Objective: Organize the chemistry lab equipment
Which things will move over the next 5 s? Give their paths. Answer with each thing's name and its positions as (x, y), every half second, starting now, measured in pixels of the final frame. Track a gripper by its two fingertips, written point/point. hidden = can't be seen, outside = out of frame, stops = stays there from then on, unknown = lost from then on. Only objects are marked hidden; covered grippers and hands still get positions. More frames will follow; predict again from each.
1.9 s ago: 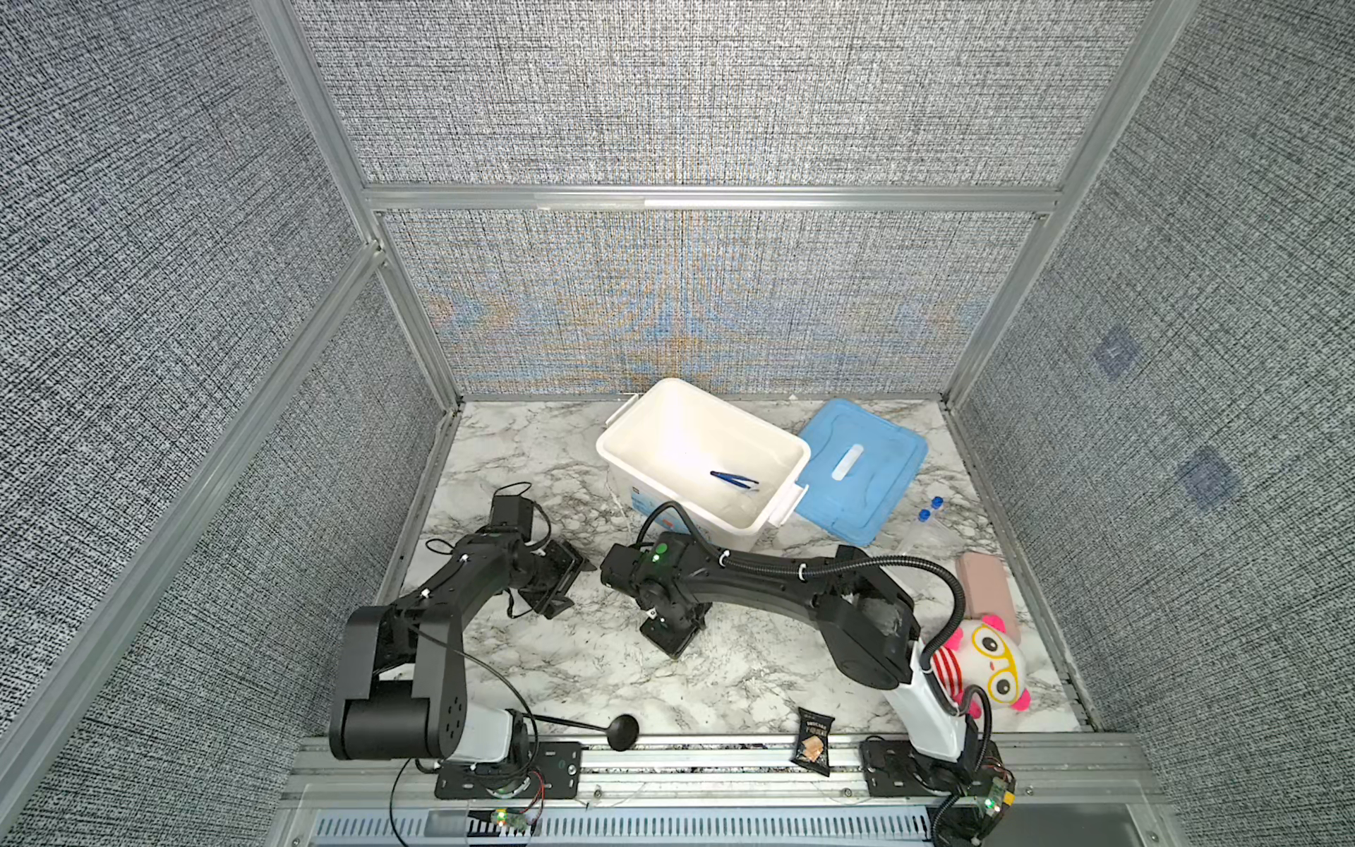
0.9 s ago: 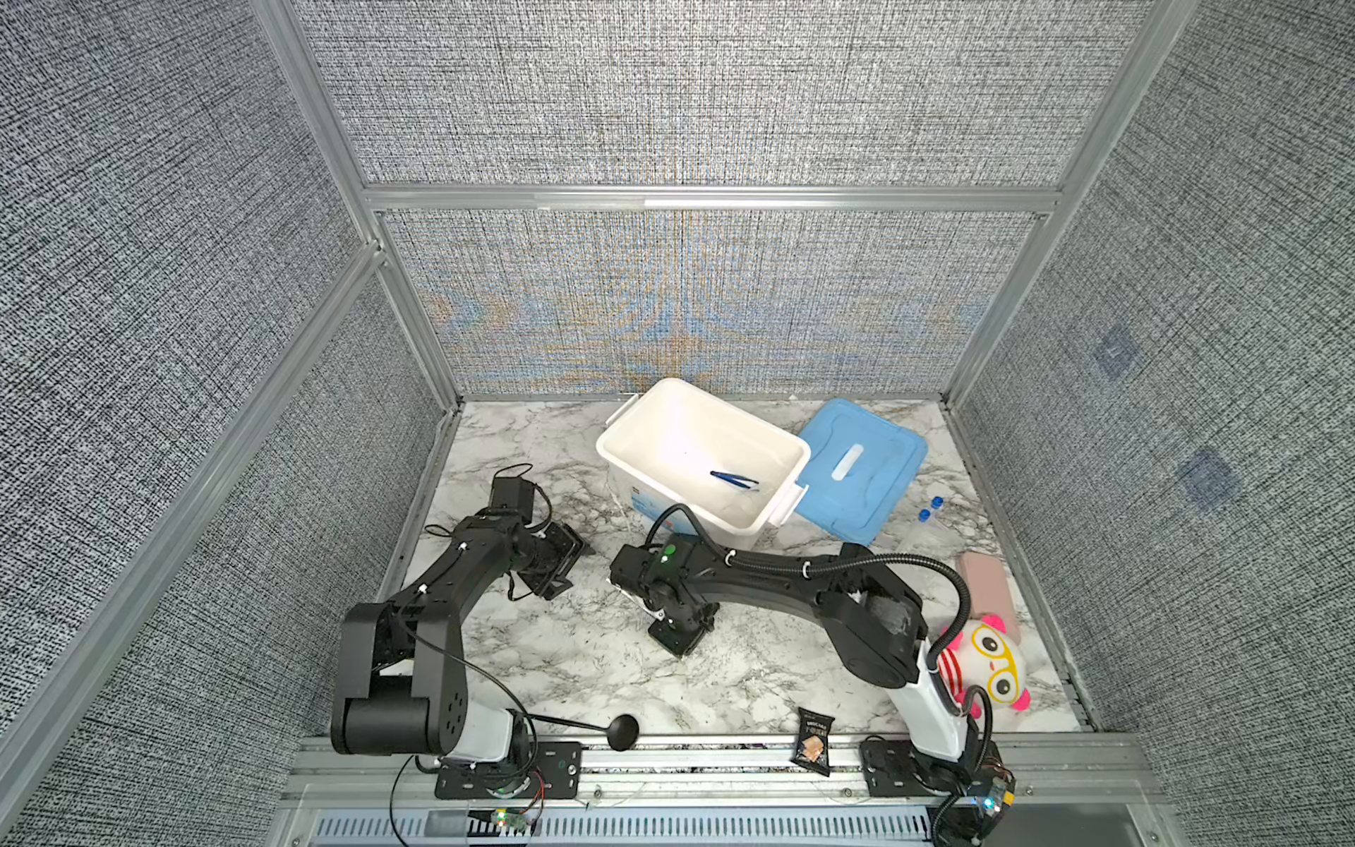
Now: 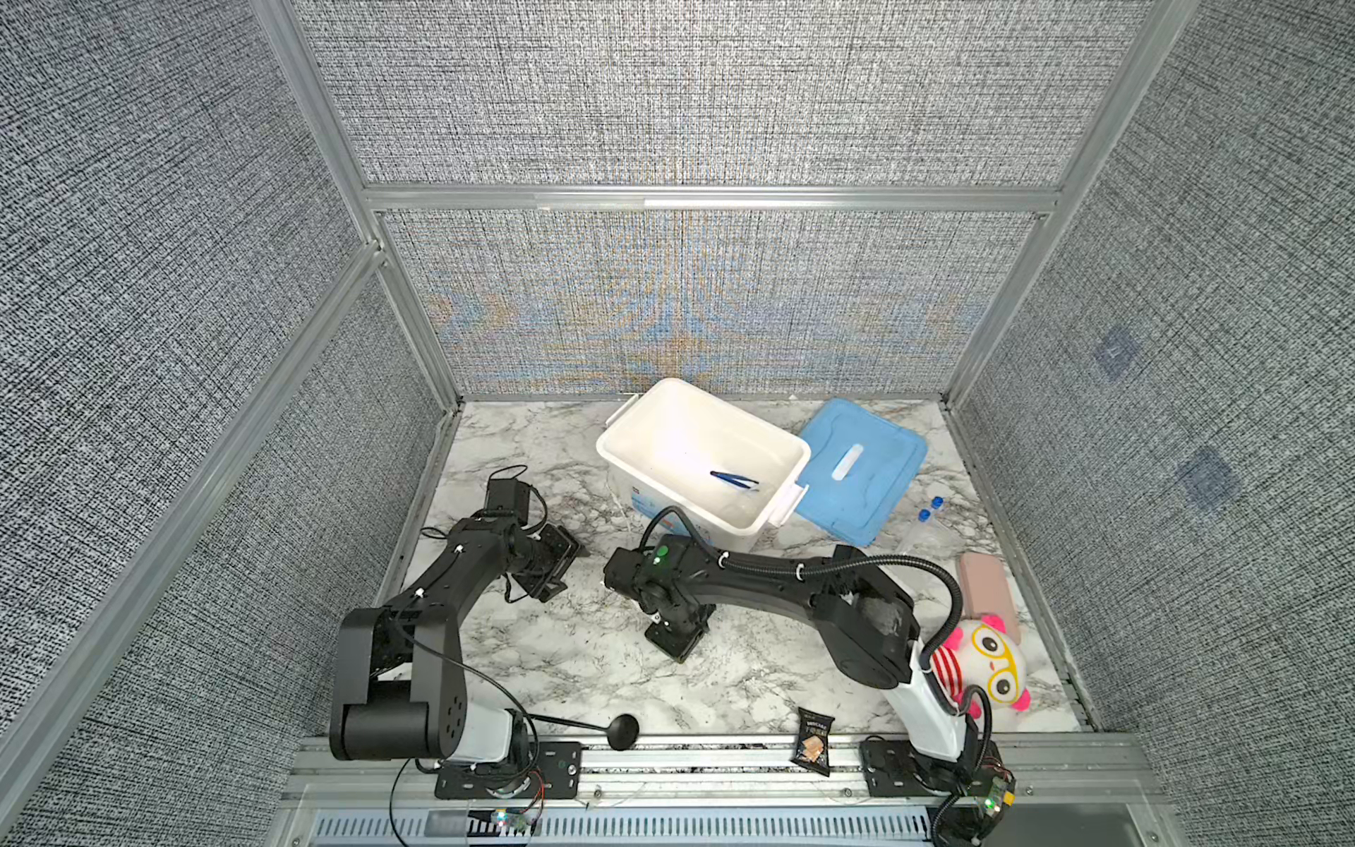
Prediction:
robot's right gripper: (687, 644)/(687, 643) (704, 643)/(705, 642) (748, 655)/(749, 654) (778, 662)/(779, 661) (796, 665)/(798, 663) (806, 676)/(810, 674) (804, 679)/(816, 673) (808, 684)/(812, 681) (801, 679)/(802, 679) (790, 671)/(791, 670) (767, 660)/(768, 660)

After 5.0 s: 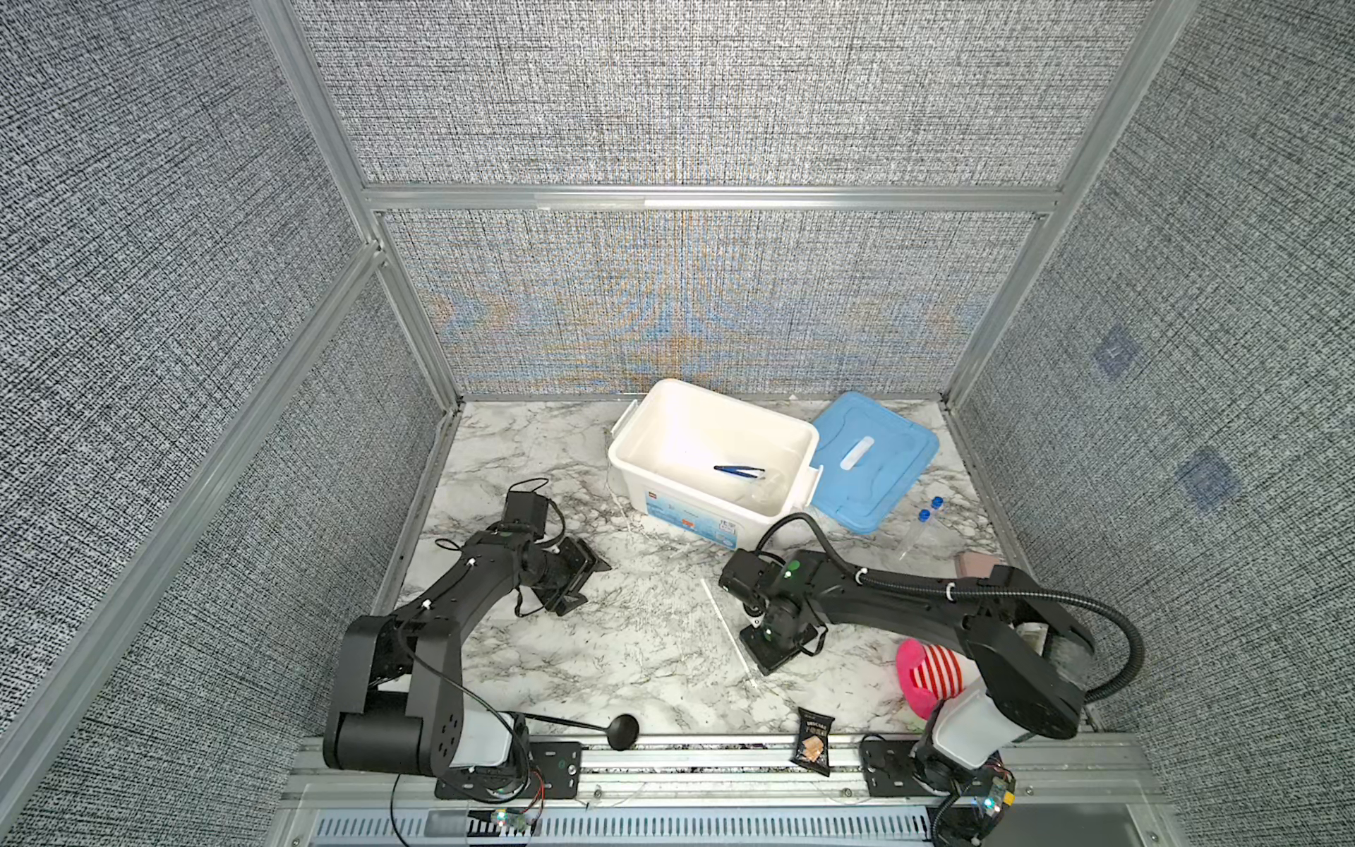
thin white rod: (728, 629) (725, 633) (724, 633) (724, 633) (724, 633) (724, 633) hidden hidden hidden hidden (755, 615)
robot's left gripper: (587, 598)/(609, 568) (592, 594)/(615, 566) (613, 604)/(648, 589) (691, 629)/(731, 629) (710, 640)/(747, 645) (715, 654)/(735, 656) (714, 652)/(720, 653) (703, 656)/(706, 657) (703, 654)/(706, 654) (737, 648)/(740, 648) (753, 644)/(755, 644)
robot's right gripper: (767, 660)/(768, 660) (724, 647)/(734, 637) (752, 580)/(805, 550) (844, 497)/(907, 504) (862, 505)/(922, 515) (860, 506)/(918, 511) (855, 518)/(913, 523) (843, 522)/(898, 528) (795, 617)/(829, 620) (749, 621)/(770, 636) (745, 610)/(756, 619)

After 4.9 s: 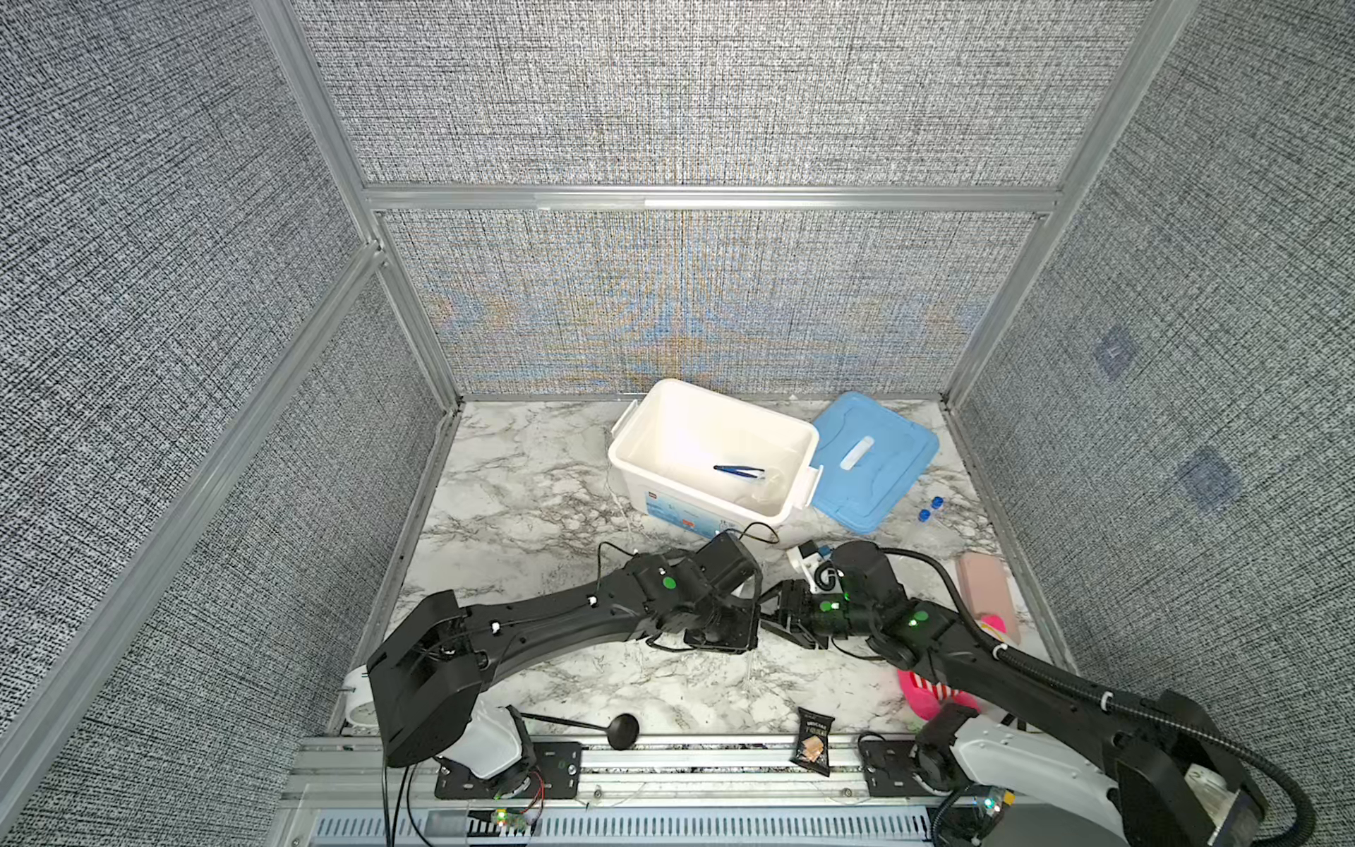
thin white rod: (756, 618) (753, 602) (747, 561) (739, 485) stops
robot's left gripper: (752, 643)/(755, 643) (755, 639)/(758, 639) (708, 601)/(741, 603) (585, 546)/(624, 523) (563, 549)/(594, 516) (562, 547)/(592, 515) (561, 551)/(591, 518) (561, 556)/(590, 523) (560, 550)/(590, 518) (581, 508)/(613, 482) (601, 491)/(636, 468)
robot's right gripper: (744, 609)/(759, 623) (747, 605)/(748, 606) (745, 545)/(746, 545) (725, 459)/(726, 459) (719, 450)/(720, 450) (722, 465)/(722, 465) (724, 469)/(726, 466) (721, 467)/(726, 461) (715, 438)/(723, 427) (782, 394)/(821, 380) (859, 399)/(892, 410)

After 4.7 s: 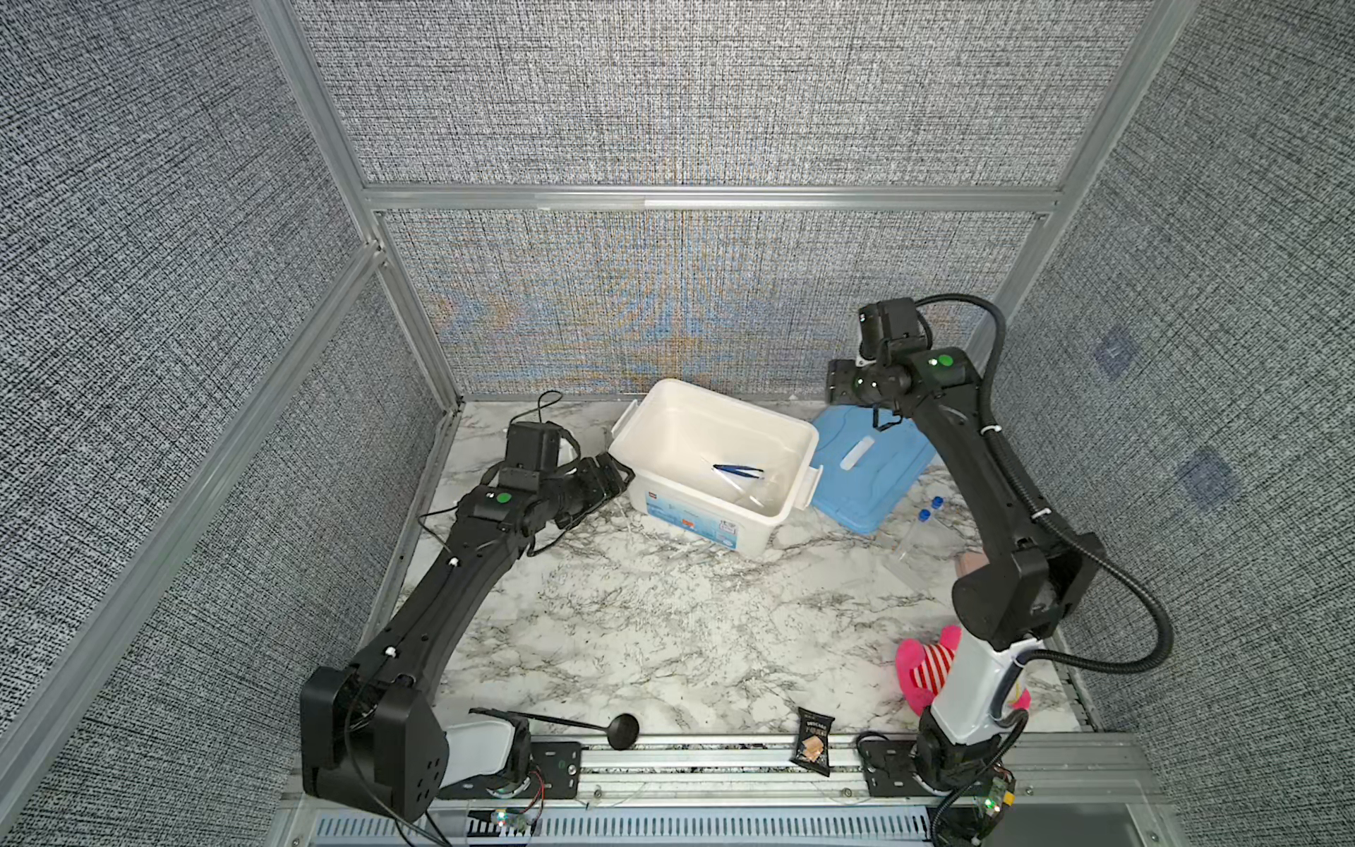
robot's left gripper: (598, 499)/(632, 474) (593, 490)/(630, 467) (587, 492)/(625, 470) (586, 498)/(624, 476) (584, 509)/(623, 487) (587, 518)/(626, 496) stops
robot's right gripper: (833, 385)/(875, 387) (865, 416)/(892, 429) (852, 435)/(874, 448) (844, 446)/(865, 460) (844, 446)/(853, 455) (842, 448)/(846, 453) (842, 449)/(843, 450) (845, 444)/(846, 444) (856, 449)/(857, 449) (865, 453)/(865, 454) (855, 447)/(860, 455)

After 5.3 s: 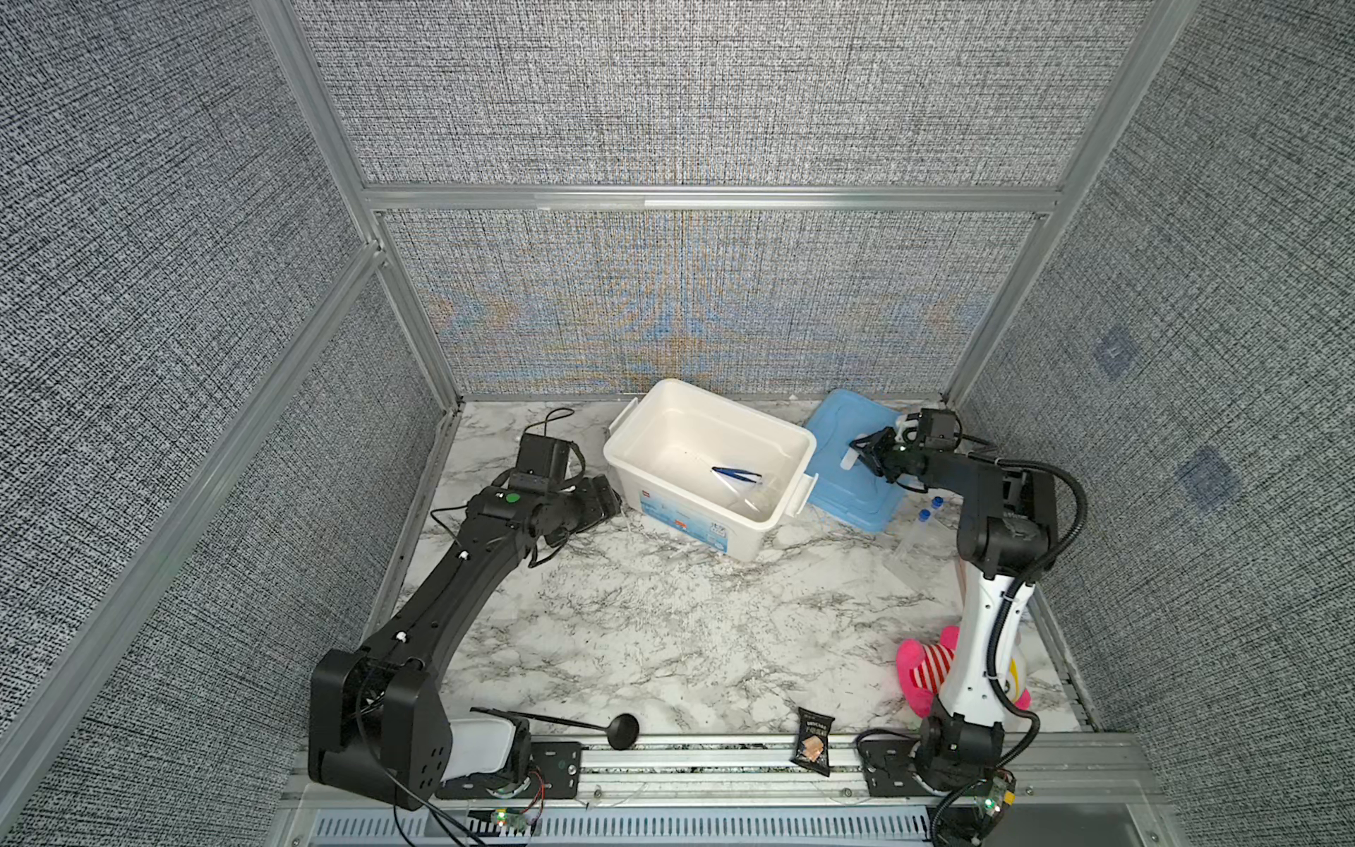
robot's right gripper: (851, 445)/(856, 454) (852, 449)/(853, 450) (861, 442)/(861, 443) (884, 422)/(884, 423) (899, 397)/(899, 397) (855, 422)/(872, 431) (853, 441)/(872, 447) (854, 451)/(870, 457) (860, 456)/(868, 458) (870, 451)/(877, 453) (872, 439)/(879, 441)

